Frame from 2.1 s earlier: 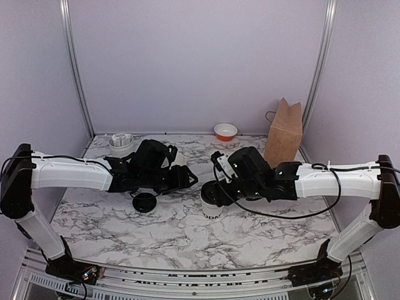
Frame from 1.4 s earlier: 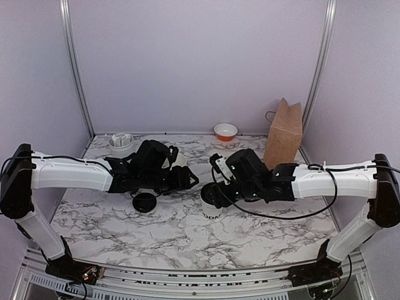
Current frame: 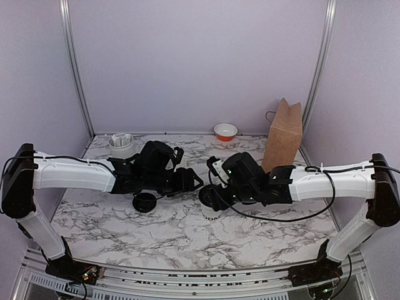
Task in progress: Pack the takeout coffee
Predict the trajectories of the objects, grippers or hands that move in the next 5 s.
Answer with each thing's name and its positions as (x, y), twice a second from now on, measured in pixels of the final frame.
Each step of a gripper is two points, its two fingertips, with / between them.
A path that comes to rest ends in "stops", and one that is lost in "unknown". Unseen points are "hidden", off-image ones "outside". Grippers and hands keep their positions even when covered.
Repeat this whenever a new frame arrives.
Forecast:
robot's left gripper: (188, 188)/(203, 184) (193, 194)/(204, 191) (196, 195)/(204, 193) (195, 192)/(203, 190) (190, 190)/(199, 189) (192, 195)/(201, 193) (193, 195)/(201, 193) (193, 195)/(201, 193) (192, 195)/(200, 194) (194, 188)/(203, 187) (196, 184)/(204, 183)
robot's right gripper: (205, 198)/(221, 190) (205, 198)/(221, 190) (206, 197)/(222, 190) (205, 197)/(222, 189) (205, 197)/(222, 189) (206, 197)/(223, 189) (206, 197)/(223, 189) (205, 199)/(224, 190) (203, 200)/(223, 191) (204, 197)/(227, 188) (218, 183)/(233, 180)

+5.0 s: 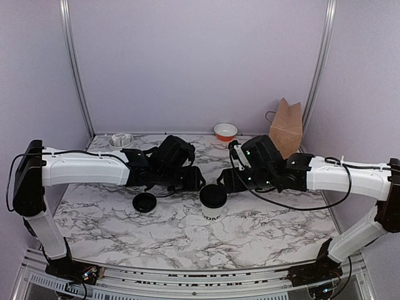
robot's left gripper: (195, 184)/(204, 183) (198, 183)/(206, 183) (195, 186)/(203, 185) (189, 183)/(197, 183) (191, 187)/(199, 187) (192, 187)/(200, 187) (191, 190)/(199, 189) (192, 190)/(200, 189) (190, 191)/(199, 190) (187, 185)/(197, 185) (195, 186)/(205, 186)
robot's right gripper: (217, 182)/(234, 180) (219, 192)/(228, 190) (215, 191)/(221, 189) (213, 188)/(222, 184) (216, 191)/(226, 188) (213, 192)/(221, 190) (212, 192)/(219, 189) (211, 191)/(220, 188) (212, 188)/(223, 185) (222, 184)/(232, 182) (228, 187)/(234, 187)

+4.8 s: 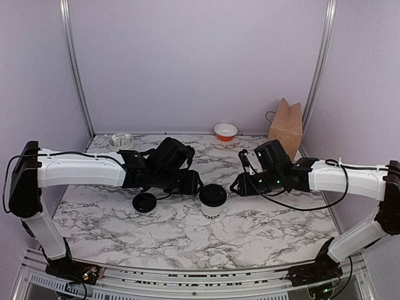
robot's right gripper: (231, 189)/(237, 188) (226, 189)/(231, 189) (225, 191)/(230, 192) (224, 191)/(228, 191) (228, 189)/(233, 189) (221, 192)/(232, 188) (216, 196)/(233, 189) (211, 198)/(229, 188) (208, 198)/(225, 187) stops

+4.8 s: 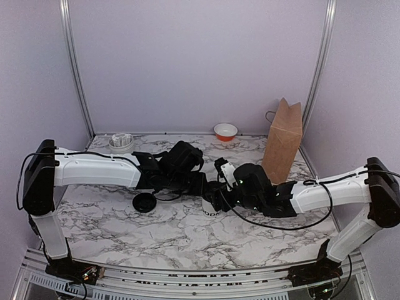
robot's left gripper: (200, 188)/(208, 189) (199, 187)/(208, 188) (196, 180)/(205, 180) (185, 184)/(194, 183) (192, 186)/(199, 184) (192, 189)/(198, 187) (193, 192)/(199, 190) (194, 192)/(199, 190) (195, 192)/(200, 190) (195, 196)/(200, 194) (194, 203)/(200, 202)
robot's right gripper: (206, 198)/(223, 189) (207, 196)/(226, 188) (207, 196)/(228, 187) (212, 184)/(228, 181) (229, 185)/(236, 186) (227, 187)/(231, 188) (225, 189)/(229, 190) (224, 190)/(226, 191) (225, 189)/(227, 189) (223, 184)/(226, 184) (216, 180)/(221, 181)

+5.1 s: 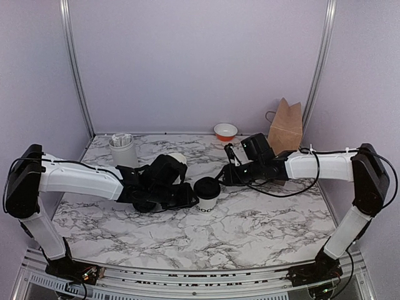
white coffee cup with black lid: (207, 195) (205, 195) (204, 194) (204, 194) (205, 198) (207, 202) (210, 202) (215, 204) stops
robot's left gripper: (193, 203)/(198, 201) (185, 185)/(192, 183) (195, 169)/(204, 168) (199, 170)/(208, 170) (195, 173)/(204, 173) (188, 183)/(196, 184) (188, 192)/(197, 193) (195, 198)/(204, 199) (189, 205)/(198, 206) (189, 188)/(198, 187) (196, 196)/(204, 195)
robot's right gripper: (216, 180)/(223, 181) (221, 175)/(228, 176) (222, 185)/(230, 184) (217, 201)/(225, 201) (209, 208)/(217, 207) (209, 209)/(217, 208) (220, 209)/(229, 208) (234, 201)/(243, 201) (234, 200)/(242, 201) (233, 195)/(239, 197) (232, 199)/(237, 201)

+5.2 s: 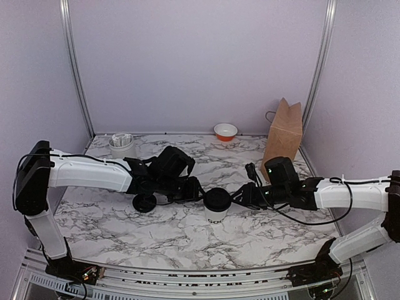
robot's left gripper: (197, 197)/(205, 196) (197, 197)/(205, 196) (197, 196)/(204, 194) (197, 196)/(205, 194) (198, 196)/(204, 194) (199, 197)/(204, 196) (198, 195)/(204, 194) (199, 188)/(206, 188) (199, 186)/(204, 186) (199, 187)/(204, 187) (206, 183)/(206, 183)
robot's right gripper: (230, 198)/(236, 200) (229, 199)/(234, 201) (229, 201)/(233, 202) (230, 198)/(234, 199) (229, 197)/(234, 198) (229, 198)/(233, 200) (229, 195)/(233, 197) (229, 187)/(234, 188) (217, 182)/(218, 182) (212, 198)/(212, 198) (214, 187)/(214, 187)

